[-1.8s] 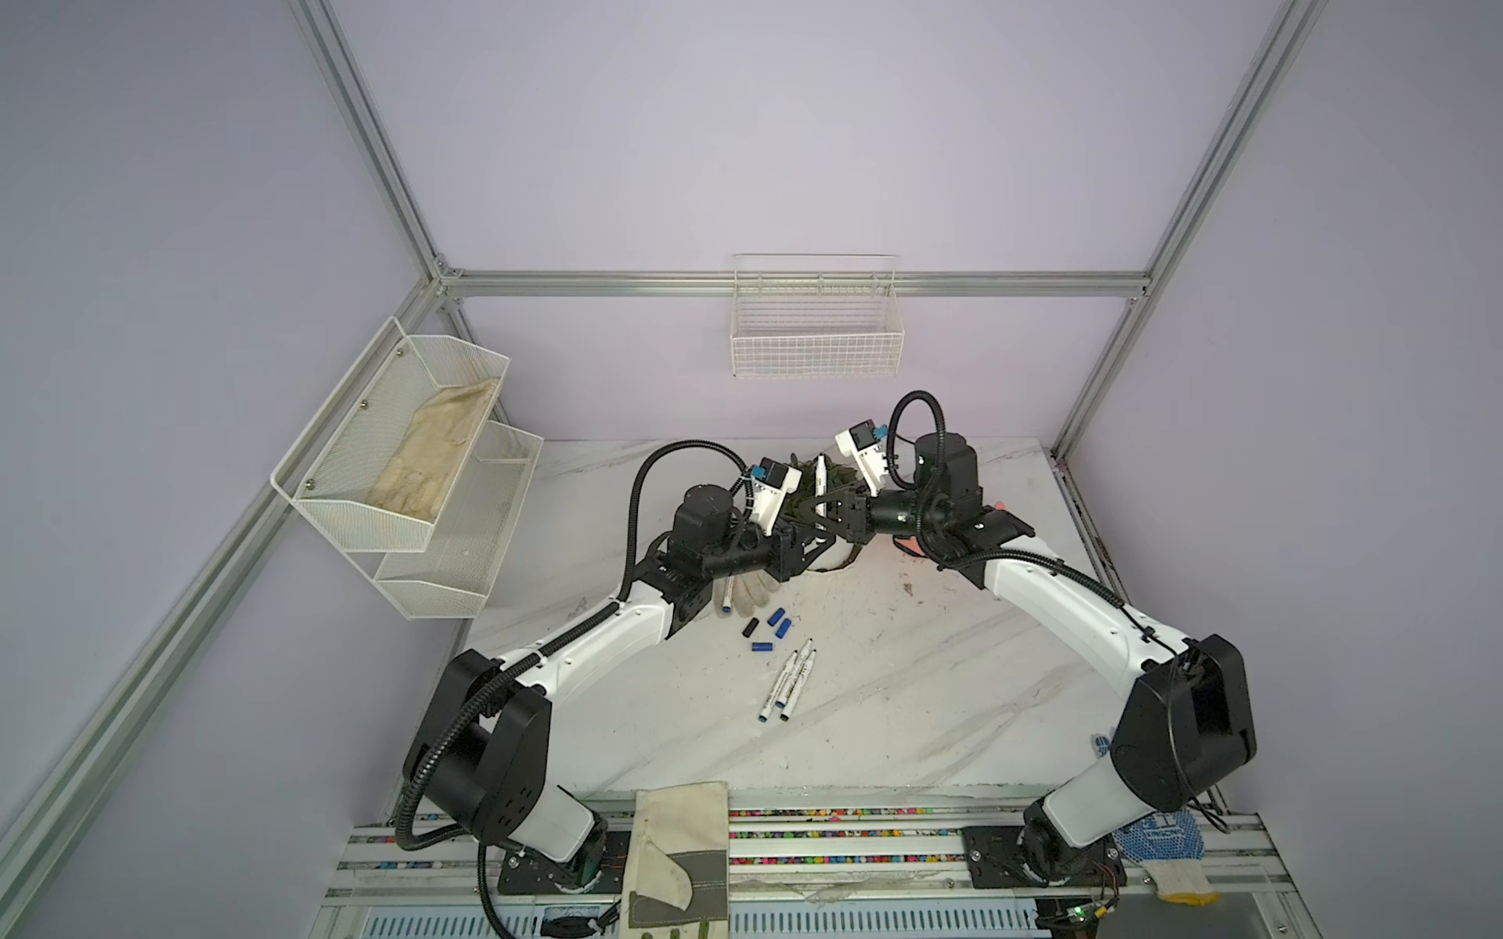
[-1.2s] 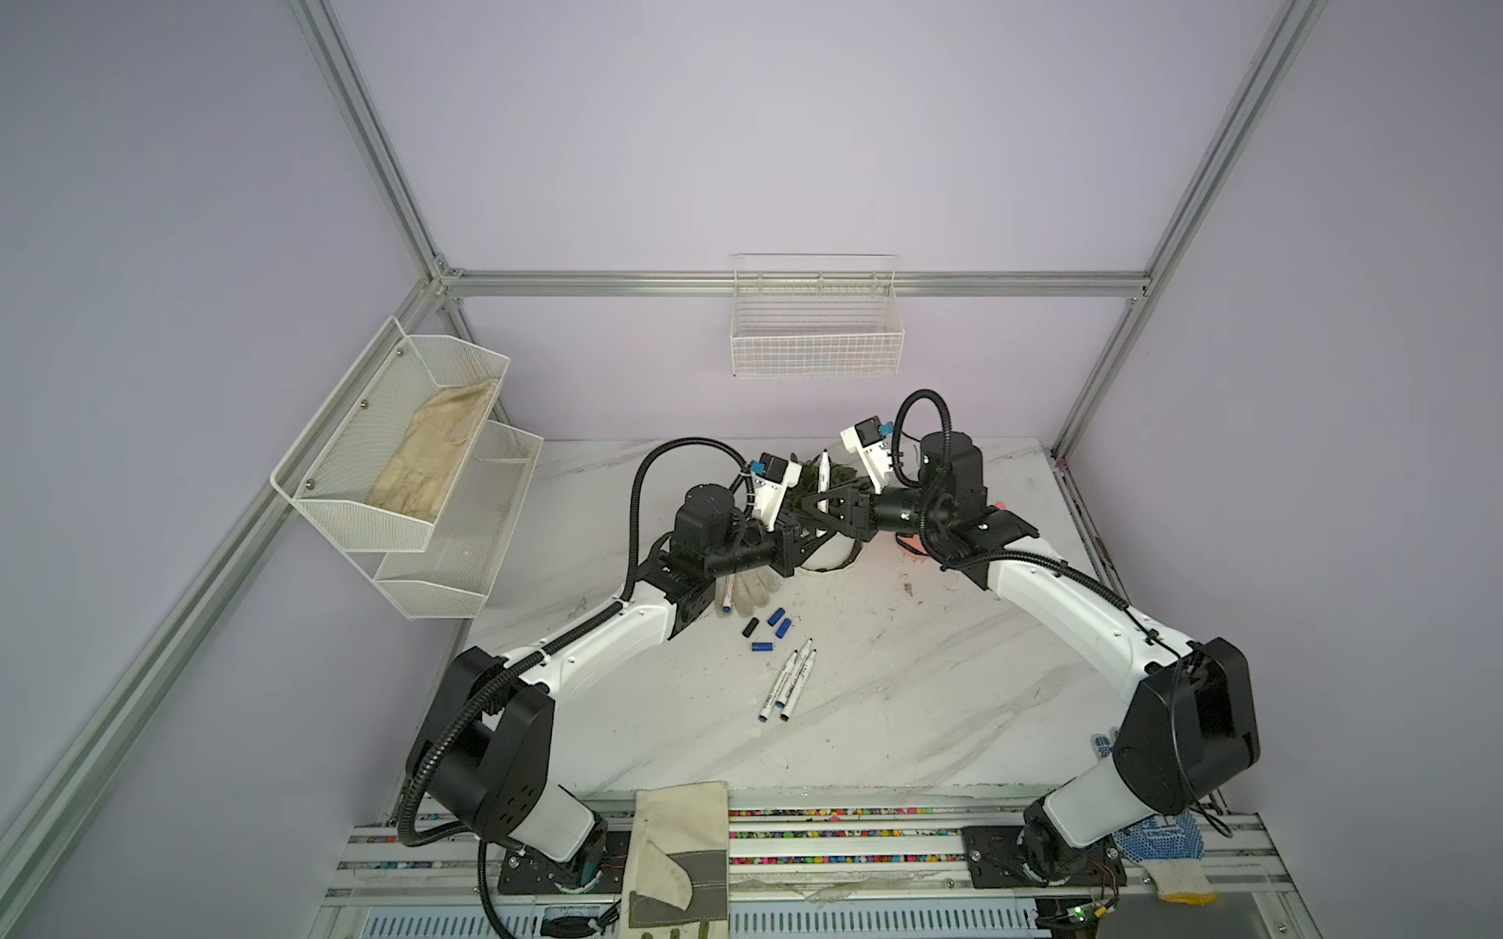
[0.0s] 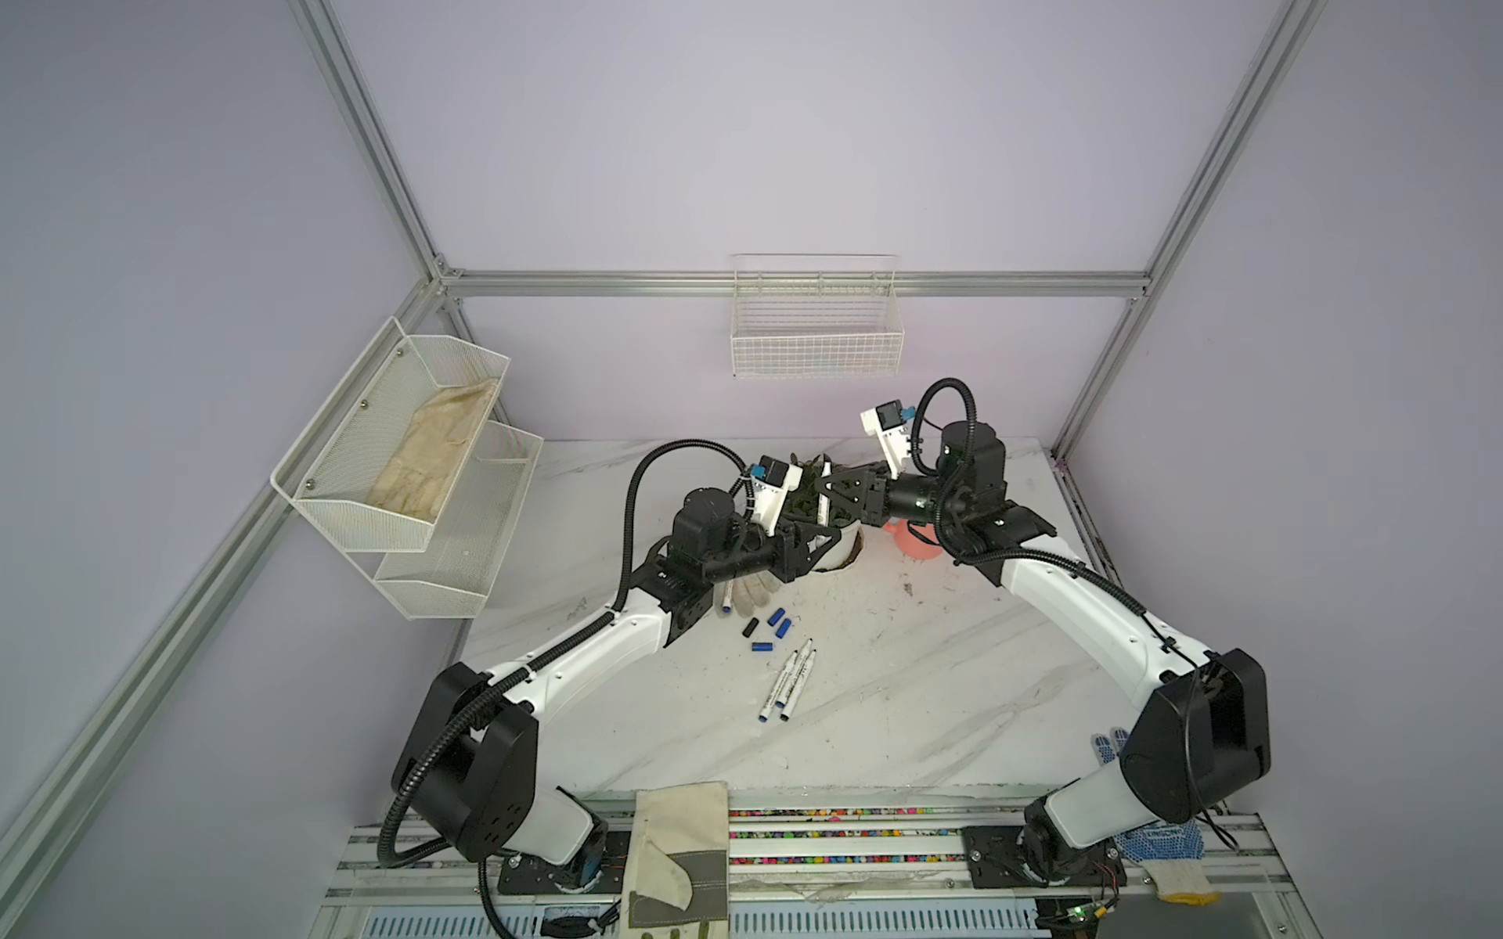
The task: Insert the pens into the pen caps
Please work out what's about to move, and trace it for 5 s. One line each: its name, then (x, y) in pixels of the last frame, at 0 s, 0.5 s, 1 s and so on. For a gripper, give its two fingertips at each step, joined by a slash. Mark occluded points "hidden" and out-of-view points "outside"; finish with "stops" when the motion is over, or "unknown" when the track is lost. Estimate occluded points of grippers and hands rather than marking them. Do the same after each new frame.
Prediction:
white marker pen: (822, 512) (822, 514) (821, 508) (820, 500) (774, 504) (704, 512) (698, 519) (695, 521) (697, 522) (724, 531) (777, 551)
blue pen cap: (782, 627) (782, 627) (782, 627) (782, 627) (782, 627) (782, 627) (782, 627) hidden hidden hidden (805, 512)
robot's left gripper: (825, 526)/(840, 535) (823, 529)/(837, 538) (823, 524)/(837, 532) (829, 515)/(838, 521) (795, 504)/(799, 505) (703, 528)/(708, 527) (701, 533)/(706, 532) (701, 533)/(706, 532) (703, 535)/(708, 533) (736, 542)/(741, 542) (802, 571)/(807, 572)
robot's right gripper: (817, 483)/(820, 482) (815, 489)/(818, 487) (815, 489)/(818, 487) (815, 490)/(817, 488) (802, 516)/(813, 509) (776, 617)/(793, 605) (771, 623)/(793, 608) (778, 630)/(800, 612) (787, 627)/(796, 620) (802, 546)/(807, 544) (806, 489)/(809, 488)

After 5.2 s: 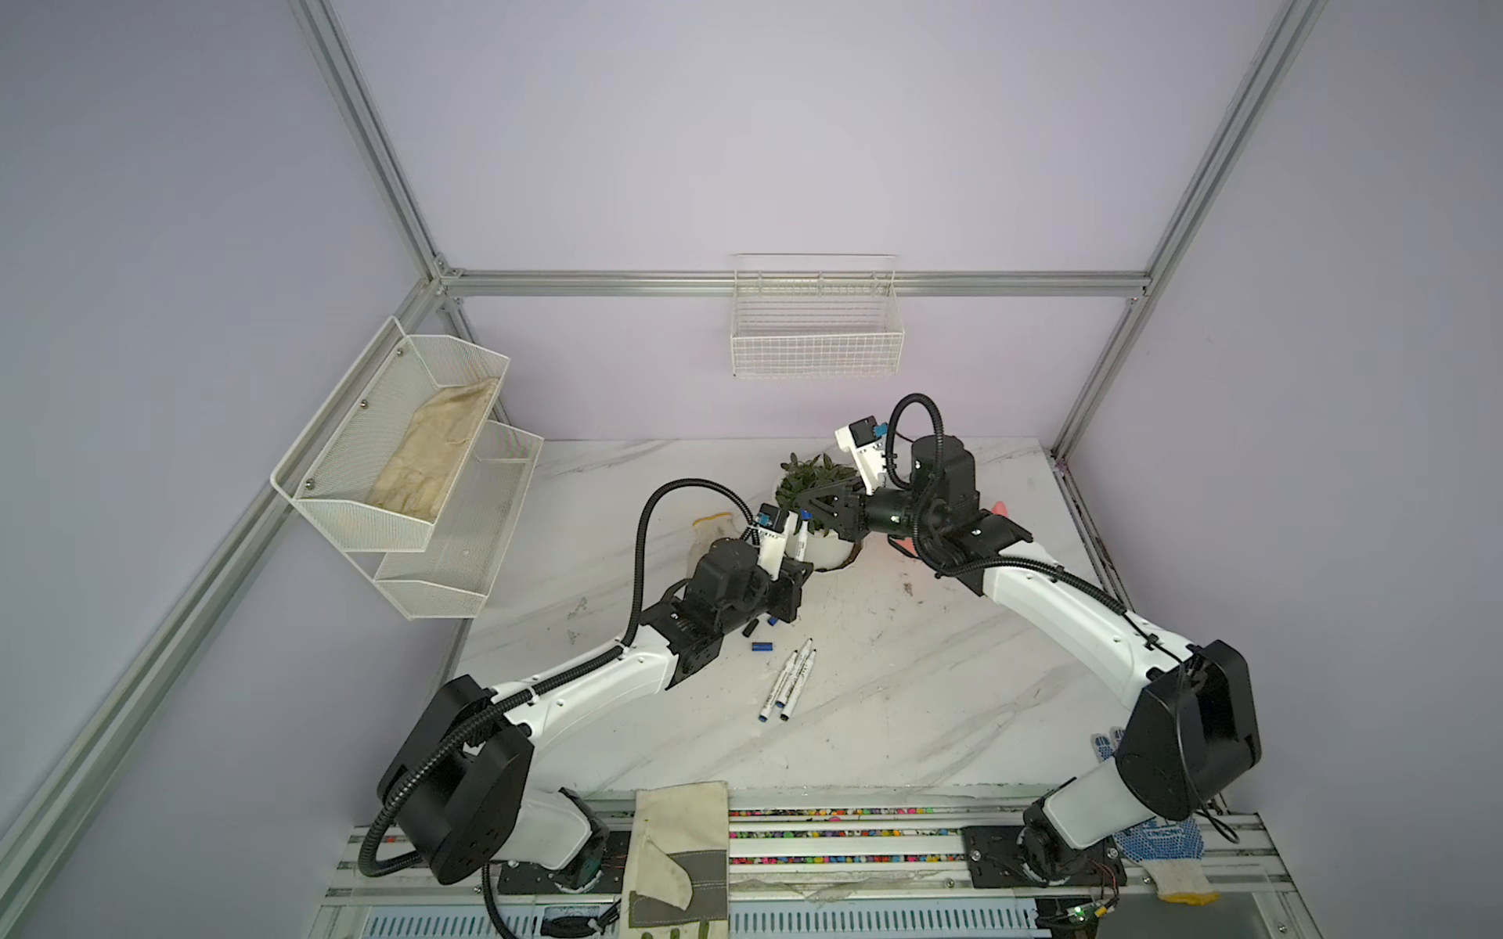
robot's left gripper: (806, 565)/(810, 567) (808, 562)/(812, 564) (810, 561)/(815, 564) (812, 559)/(817, 561) (813, 563)/(818, 565) (814, 561)/(819, 563) (815, 560)/(819, 562) (817, 550)/(822, 552) (827, 541)/(830, 543) (804, 536)/(809, 539) (789, 516)/(794, 518)

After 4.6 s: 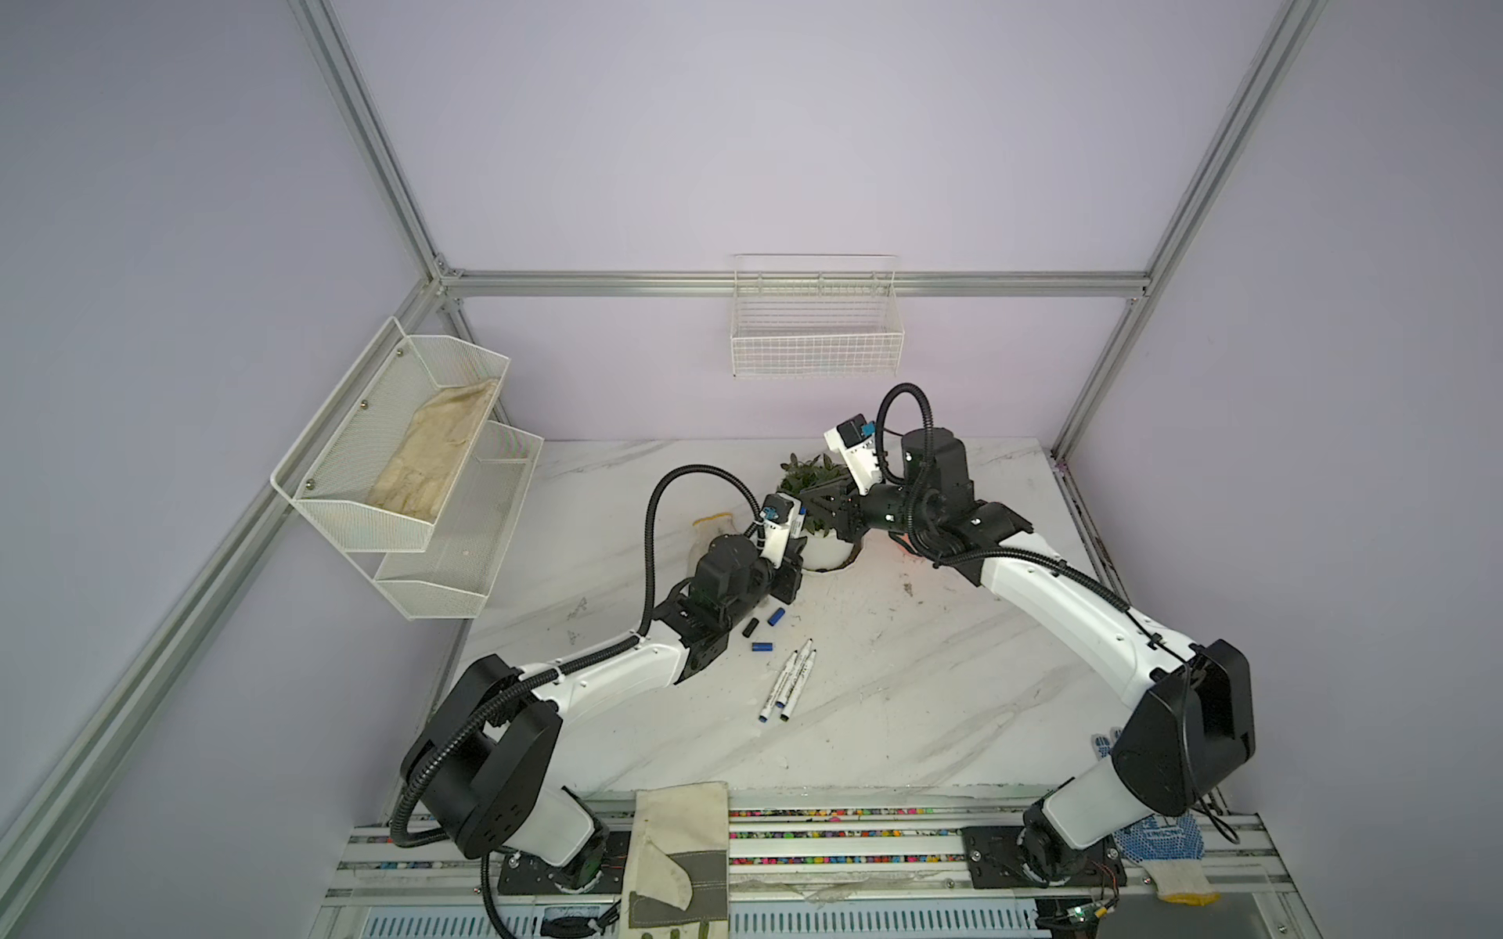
white marker pen: (791, 542) (784, 534) (777, 526) (777, 526) (730, 455) (705, 487) (707, 547) (712, 573) stops
blue pen cap: (801, 512) (789, 502) (777, 493) (784, 493) (721, 419) (696, 453) (704, 515) (716, 543) (723, 554) hidden (726, 554)
robot's left gripper: (798, 531)/(803, 534) (790, 516)/(794, 518) (785, 516)/(790, 518) (782, 516)/(786, 518) (714, 418)/(719, 420) (719, 486)/(723, 486) (713, 564)/(717, 563) (718, 577)/(727, 575) (714, 588)/(731, 586) (789, 618)/(812, 630) (776, 656)/(795, 670)
robot's right gripper: (801, 505)/(804, 502) (783, 493)/(787, 490) (781, 490)/(785, 487) (786, 489)/(790, 486) (822, 582)/(823, 582) (835, 499)/(841, 496) (839, 500)/(845, 498) stops

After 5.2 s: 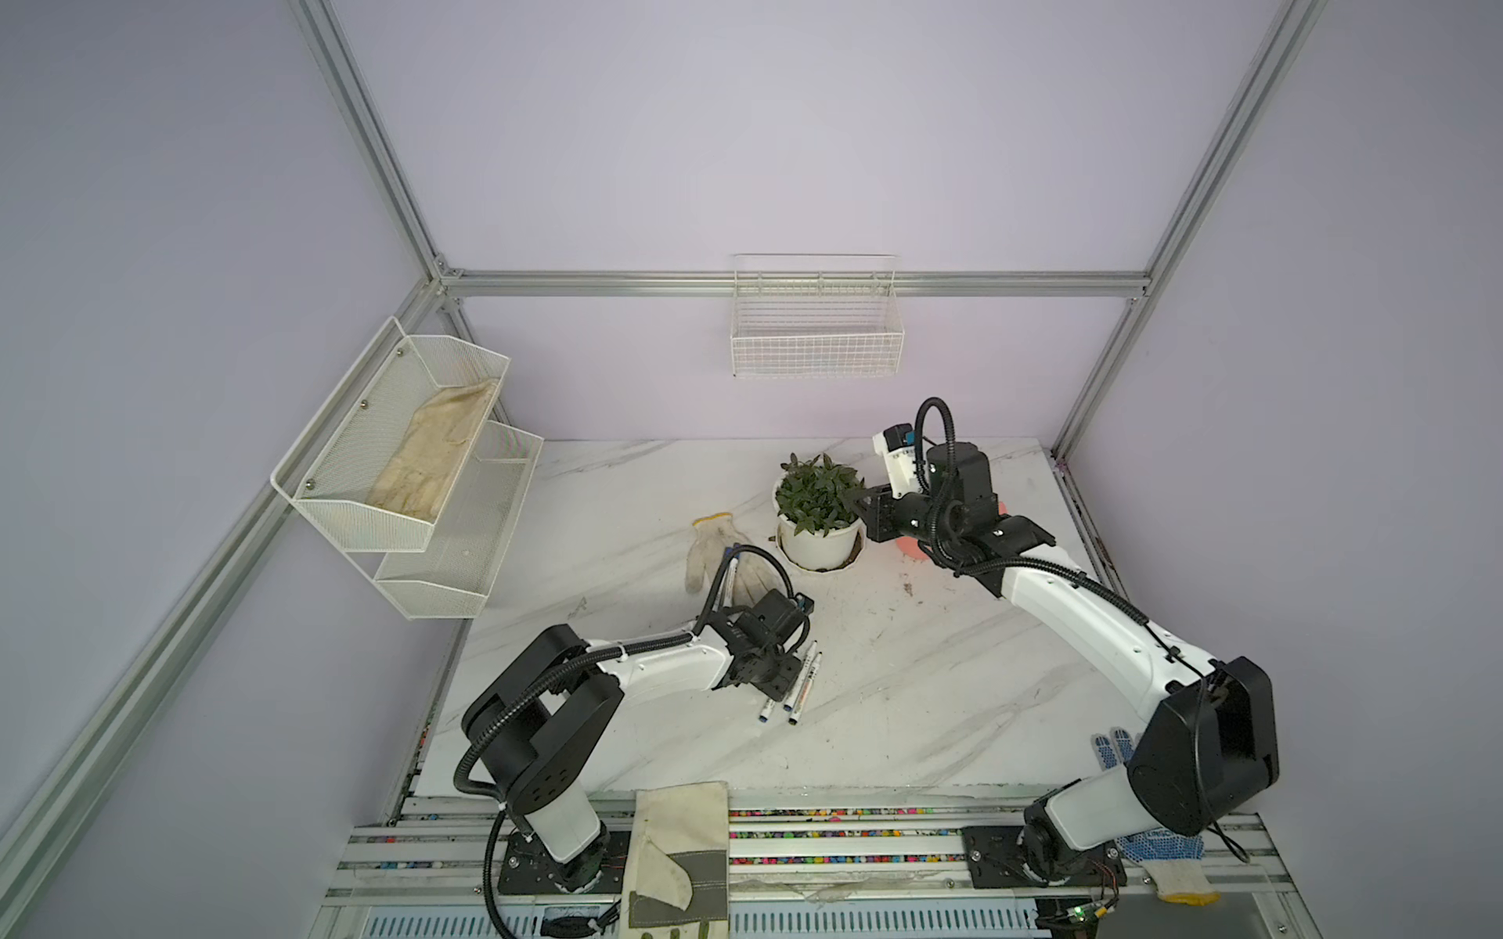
white marker pen: (777, 685) (775, 683) (775, 676) (798, 620) (788, 580) (777, 578) (766, 582) (766, 582) (768, 582) (775, 576) (785, 561)
white marker pen: (801, 674) (850, 695) (888, 707) (918, 718) (947, 727) (956, 731) (961, 735) (925, 683) (870, 637) (847, 634) (853, 636)
white marker pen: (805, 688) (867, 711) (921, 728) (968, 742) (997, 750) (984, 748) (965, 744) (933, 689) (893, 641) (893, 642) (915, 646)
robot's left gripper: (771, 664)/(790, 678) (772, 670)/(783, 679) (785, 667)/(788, 670) (805, 612)/(808, 614) (797, 570)/(800, 572) (777, 572)/(781, 574) (770, 570)/(774, 572) (771, 573)/(774, 575) (771, 569)/(774, 570) (782, 565)/(785, 567) (794, 550)/(797, 552)
robot's right gripper: (849, 498)/(854, 497) (851, 498)/(856, 496) (854, 497)/(860, 495) (917, 532)/(940, 537) (952, 689)/(1000, 716) (953, 712)/(1001, 748) (958, 729)/(974, 740) (926, 654)/(940, 662) (861, 570)/(870, 576) (835, 525)/(854, 529) (798, 520)/(814, 520)

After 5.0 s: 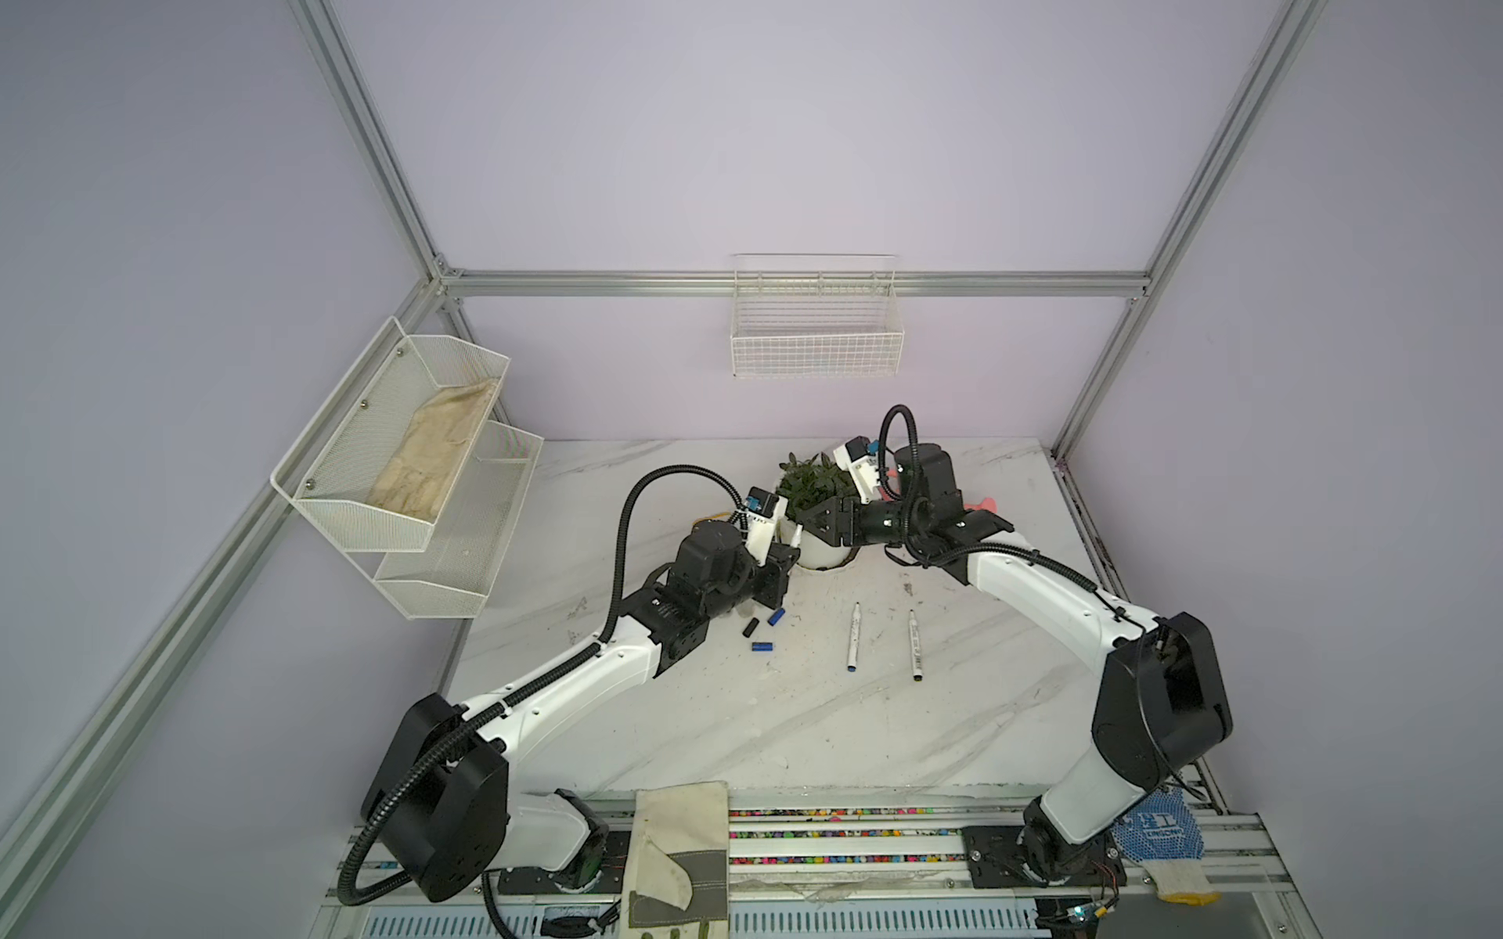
white marker pen: (853, 636) (862, 638) (864, 639) (864, 639) (864, 639) (789, 653) (751, 660) stops
white marker pen: (914, 646) (931, 646) (947, 647) (946, 642) (885, 622) (855, 627) (841, 629) stops
robot's right gripper: (799, 519)/(815, 518) (821, 504)/(840, 506) (922, 592)/(952, 605) (943, 640)/(957, 645) (880, 617)/(886, 619) (835, 606)/(851, 609) (825, 520)/(842, 519) (789, 535)/(802, 532) stops

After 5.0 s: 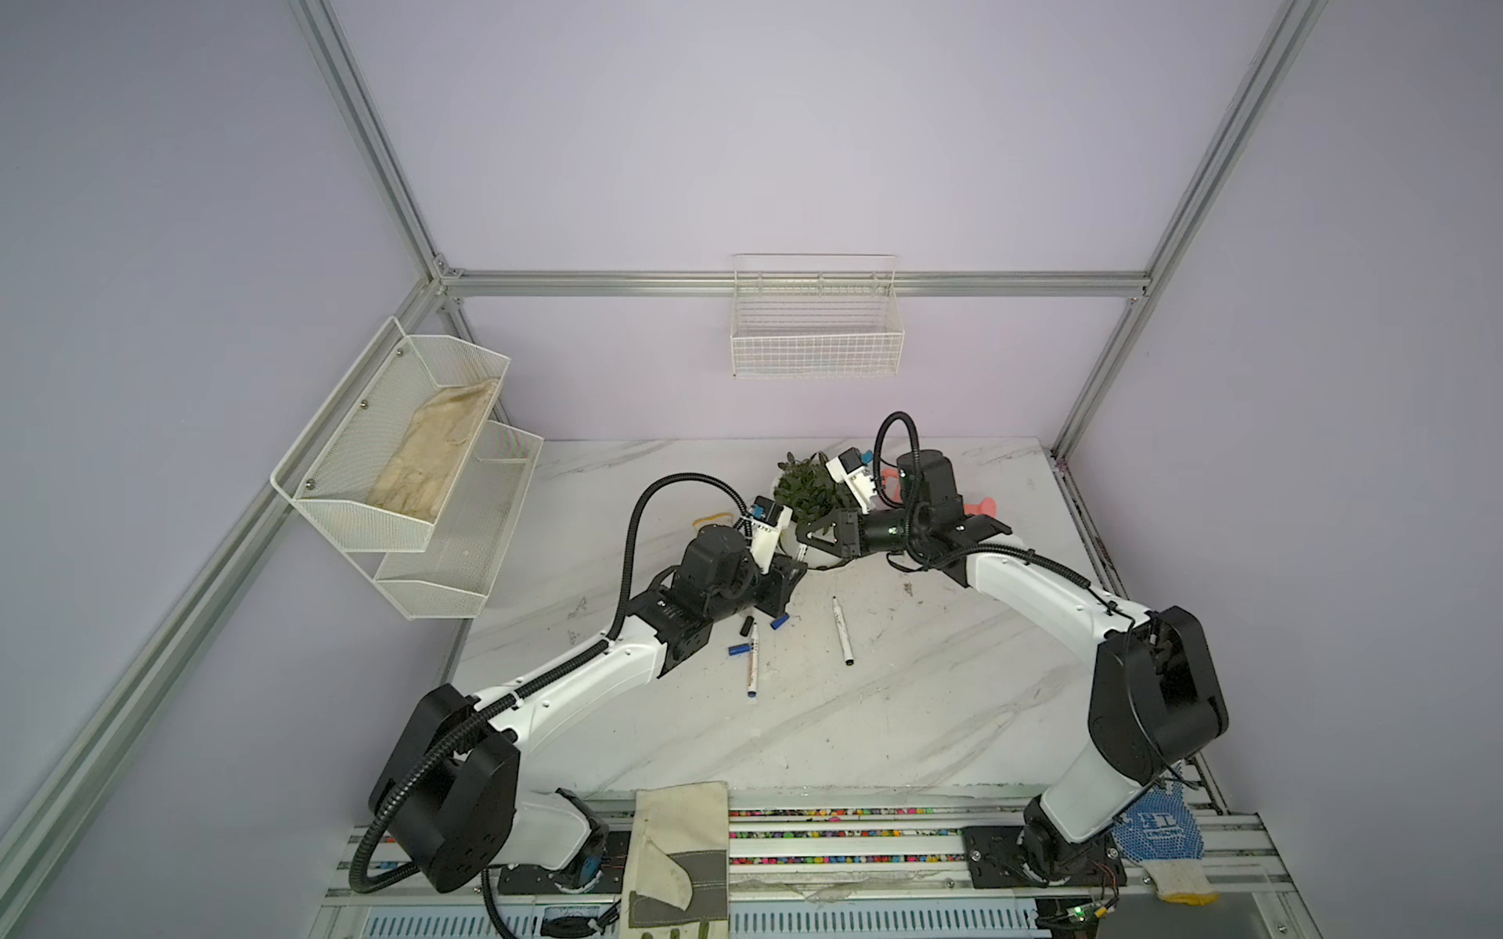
white marker pen: (791, 573) (794, 577) (762, 569) (732, 562) (710, 566) (717, 568) (723, 570) (751, 566) (772, 561) stops
blue pen cap: (777, 620) (777, 620) (777, 620) (777, 620) (777, 620) hidden hidden hidden (780, 504) stops
robot's left gripper: (793, 562)/(806, 568) (801, 567)/(810, 571) (798, 563)/(803, 565) (719, 553)/(725, 552) (699, 564)/(705, 563) (701, 565)/(707, 564) (711, 570)/(717, 569) (757, 572)/(762, 573) (782, 568)/(788, 570) stops
robot's right gripper: (799, 536)/(802, 535) (798, 536)/(801, 535) (797, 539)/(807, 537) (774, 604)/(799, 592) (765, 613)/(794, 595) (783, 623)/(810, 606) (788, 619)/(793, 616) (802, 506)/(807, 505) (776, 500)/(780, 499) stops

